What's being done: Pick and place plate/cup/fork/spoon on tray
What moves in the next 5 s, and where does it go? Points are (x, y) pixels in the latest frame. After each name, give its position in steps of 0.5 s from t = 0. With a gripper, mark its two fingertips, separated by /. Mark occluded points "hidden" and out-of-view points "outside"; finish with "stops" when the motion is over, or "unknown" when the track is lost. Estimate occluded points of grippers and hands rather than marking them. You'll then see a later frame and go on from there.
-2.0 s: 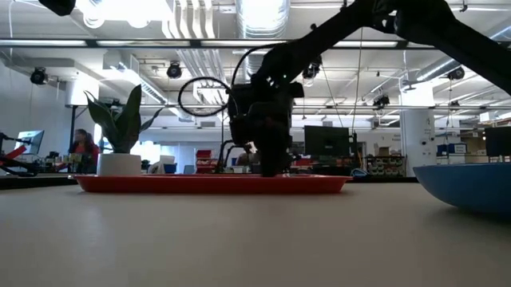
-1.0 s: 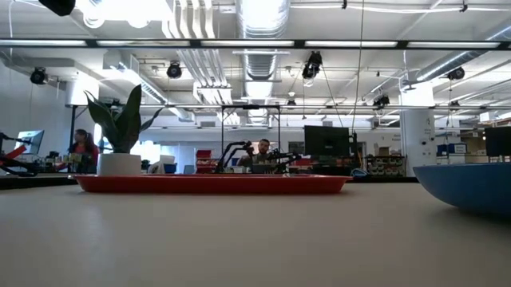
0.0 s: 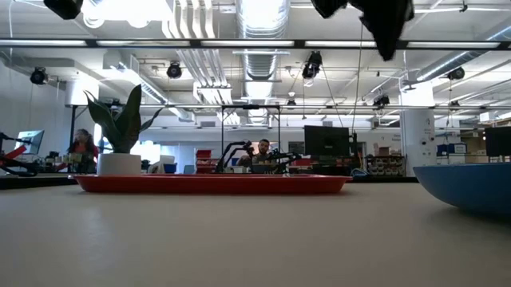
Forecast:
blue plate: (473, 188) (473, 188) (473, 188) (473, 188) (467, 188) (465, 188) (465, 188) (467, 188) (465, 188) (444, 185) (343, 160)
robot's right gripper: (387, 73)/(390, 77) (461, 120)/(459, 122) (437, 163)/(434, 165) (459, 188)/(453, 189) (410, 167)/(408, 171) (416, 174)/(411, 177) (428, 184)/(421, 187) (425, 186)/(419, 190) (433, 199)/(426, 203) (451, 218)/(450, 219) (384, 205)/(384, 205)

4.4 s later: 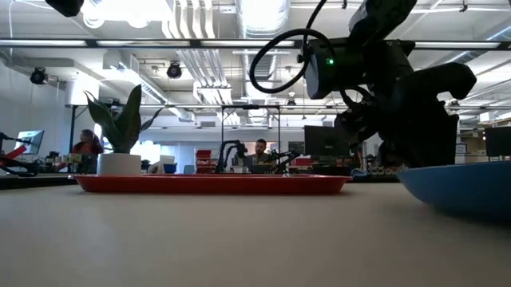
blue plate: (465, 190) (363, 165) (262, 140) (184, 119) (196, 113) (187, 136) (188, 154) (195, 163) (194, 170) (193, 174) (193, 174)
robot's right gripper: (445, 215)/(441, 217) (409, 214)/(409, 214) (282, 144)/(283, 144) (238, 115)/(238, 115) (244, 113)/(244, 113) (239, 148)/(239, 148) (239, 166)/(239, 166) (240, 166)/(240, 166) (239, 165)/(241, 166) (226, 152)/(228, 154) (237, 140)/(237, 140)

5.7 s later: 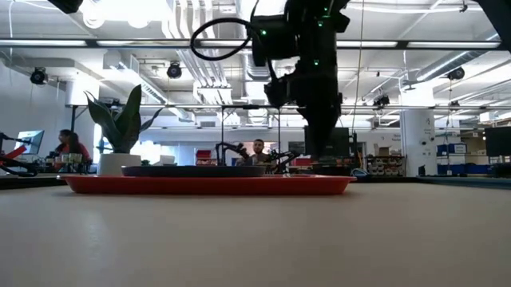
blue plate: (193, 174) (193, 174) (201, 174) (233, 174) (254, 175) (264, 175) (281, 175) (296, 175) stops
red tray: (208, 185) (208, 185) (217, 186) (255, 187) (287, 189) (300, 190) (314, 191) (321, 192) stops
robot's left gripper: outside outside outside outside outside outside outside outside outside (72, 12)/outside outside
robot's right gripper: (320, 167)/(320, 167) (340, 190)/(340, 190) (350, 206)/(350, 206) (403, 202)/(403, 202) (456, 215)/(456, 215) (489, 224)/(489, 224) outside outside (334, 28)/(334, 28) outside outside

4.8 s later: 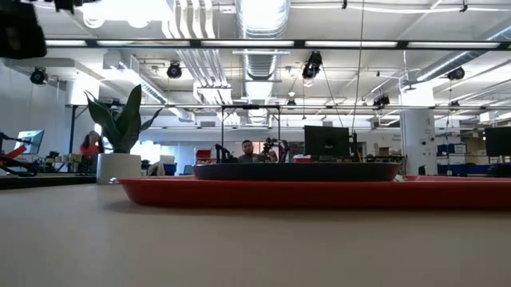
robot's left gripper: outside (21, 42)/(4, 4) (24, 17)/outside outside outside outside outside outside outside outside outside

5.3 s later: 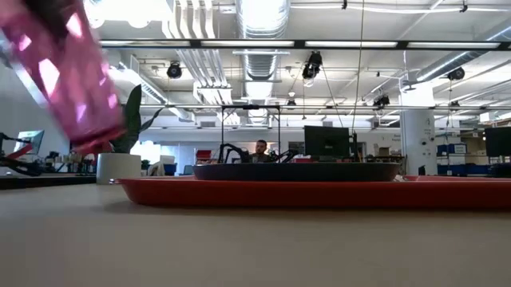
pink translucent cup: (65, 70) (161, 46) (182, 79) (191, 97) (201, 108) (206, 123) (212, 128) (211, 132) (209, 135) (217, 134) (216, 140)
robot's left gripper: (64, 53)/(64, 53) (162, 39)/(162, 39) (180, 69)/(180, 69) (203, 85)/(203, 85) (203, 97)/(203, 97) (207, 112)/(207, 112) (211, 116)/(211, 116) (209, 127)/(209, 127) (218, 124)/(218, 124) stops
robot's right gripper: outside outside (337, 7)/(337, 7) stops

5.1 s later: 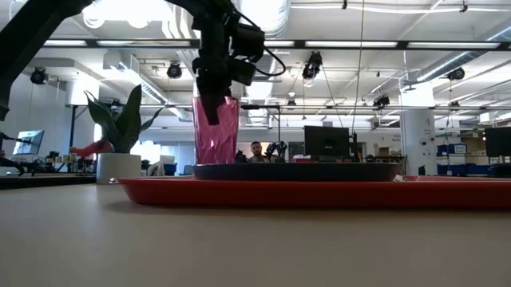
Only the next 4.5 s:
robot's left gripper: (216, 124)/(216, 123) (228, 103)/(228, 102) (212, 22)/(212, 20) outside (121, 6)/(121, 6) (109, 8)/(109, 8) (110, 7)/(110, 6) stops
robot's right gripper: (337, 7)/(337, 7) (337, 7)/(337, 7) (338, 8)/(338, 8) (346, 0)/(346, 0) outside (385, 43)/(385, 44) (446, 109)/(446, 109) (495, 175)/(495, 175) (496, 205)/(496, 205) (504, 208)/(504, 208)

